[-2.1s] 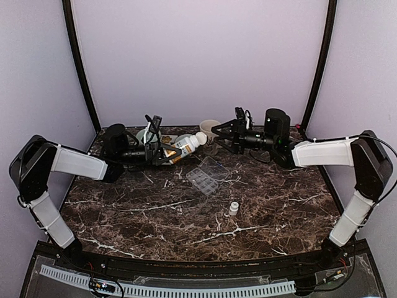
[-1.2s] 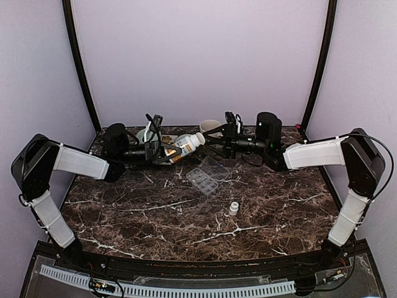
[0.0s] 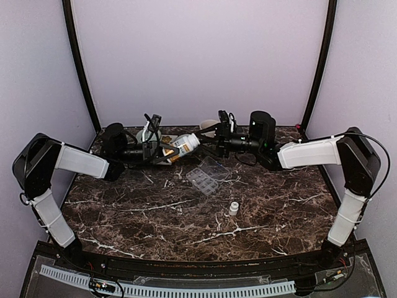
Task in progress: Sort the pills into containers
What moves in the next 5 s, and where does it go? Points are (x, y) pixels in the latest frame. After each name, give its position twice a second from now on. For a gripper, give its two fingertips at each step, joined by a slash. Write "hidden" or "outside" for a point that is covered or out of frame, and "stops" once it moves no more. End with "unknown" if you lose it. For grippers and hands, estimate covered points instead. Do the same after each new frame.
robot's right gripper: (195, 136)/(197, 144) (185, 140)/(191, 146) (188, 139)/(197, 142) (192, 138)/(204, 138) (186, 140)/(199, 136) (188, 141)/(197, 137) (190, 139)/(197, 136) (190, 139)/(194, 137) (189, 140)/(193, 138) (187, 143)/(202, 136) (213, 121)/(228, 123)

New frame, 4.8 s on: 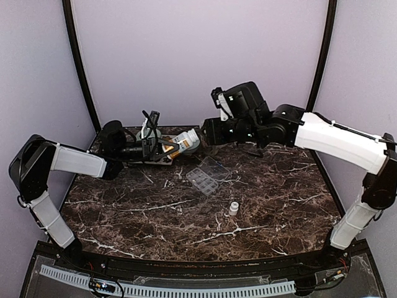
white pill bottle with orange label: (181, 143) (181, 140) (182, 143) (182, 143) (182, 143) (183, 145) (189, 146) (213, 154) (240, 160) (258, 168) (259, 169)
robot's left gripper: (179, 147)/(178, 147) (180, 144)/(178, 145) (181, 145)/(178, 146) (182, 145)/(179, 146) (182, 146)/(179, 148) (183, 146)/(179, 148) (182, 144)/(179, 147) (169, 138)/(177, 140) (167, 148)/(182, 152) (166, 150)/(182, 154) (166, 150)/(182, 155)
robot's right gripper: (201, 131)/(218, 129) (205, 124)/(216, 129) (197, 127)/(206, 134) (192, 132)/(200, 138) (190, 135)/(196, 139) (190, 135)/(196, 139) (193, 138)/(199, 141) (214, 144)/(223, 144) (244, 156)/(253, 152) (254, 161)/(263, 158) (256, 163)/(265, 160)

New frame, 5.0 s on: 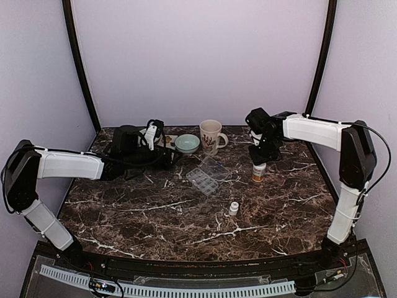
robot's left gripper: (166, 150)/(182, 155) (167, 150)/(182, 155) (167, 149)/(183, 154) (167, 148)/(183, 153) (167, 148)/(183, 153) (170, 155)/(186, 161) stops
robot's right gripper: (256, 163)/(265, 160) (257, 163)/(266, 161) (260, 166)/(273, 163) (261, 163)/(276, 160) (253, 148)/(268, 144) (236, 168)/(248, 164) (231, 193)/(241, 189) (228, 204)/(238, 200) (229, 207)/(239, 203) stops

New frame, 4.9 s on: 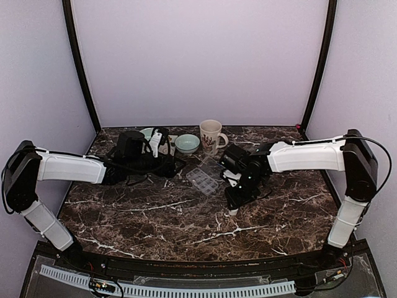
small white pill bottle: (234, 209) (231, 205) (220, 191) (197, 161) (187, 151) (183, 145) (181, 141) (181, 142) (180, 144) (181, 148) (183, 148)
robot's left gripper: (170, 159)/(186, 164) (170, 159)/(185, 164) (177, 161)/(190, 166) (181, 147)/(181, 147) (185, 149)/(180, 148) (184, 148)/(180, 147) (183, 146)/(180, 146) (183, 146)/(180, 145) (183, 147)/(180, 147) (183, 149)/(180, 147) (183, 151)/(180, 149)
robot's right gripper: (230, 208)/(238, 204) (232, 207)/(237, 205) (220, 189)/(225, 187) (200, 159)/(204, 159) (190, 146)/(194, 147) (187, 142)/(190, 143) (186, 139)/(189, 141) (185, 141)/(188, 142) (186, 143)/(188, 144) (188, 147)/(190, 145) (187, 152)/(190, 147)

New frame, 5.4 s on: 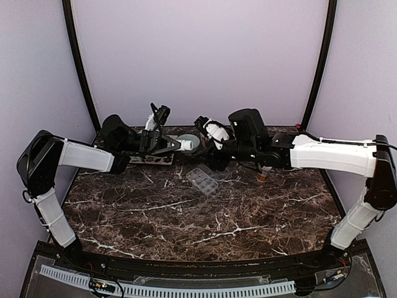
small white pill bottle: (184, 145) (183, 142) (182, 139) (182, 140) (182, 140) (182, 141) (182, 141) (181, 140) (181, 143) (182, 139) (183, 136)
robot's left gripper: (183, 147)/(179, 146) (182, 138)/(180, 139) (181, 142)/(180, 143) (181, 142)/(180, 143) (181, 143)/(180, 144) (181, 143)/(180, 144) (181, 143)/(180, 144) (181, 142)/(178, 142) (181, 145)/(177, 144) (182, 144)/(179, 143) (183, 141)/(180, 141)
robot's right gripper: (196, 157)/(205, 146) (201, 149)/(211, 146) (196, 139)/(201, 146) (190, 135)/(194, 143) (188, 135)/(191, 142) (187, 138)/(190, 143) (187, 139)/(189, 142) (185, 139)/(187, 139) (184, 144)/(188, 140) (180, 151)/(187, 143) (183, 152)/(193, 143)

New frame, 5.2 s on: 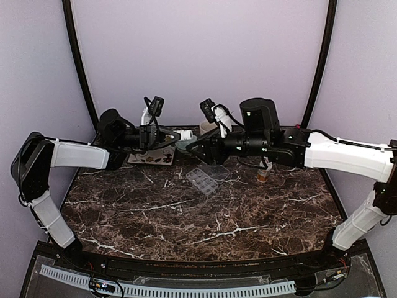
robot's right gripper: (187, 148)/(198, 140) (198, 127)/(205, 132) (191, 133)/(196, 141) (188, 132)/(192, 140) (187, 135)/(190, 138) (190, 140)/(193, 138) (187, 143)/(193, 137) (188, 150)/(198, 141) (200, 140)/(208, 140) (196, 133)/(201, 142) (194, 130)/(198, 139)

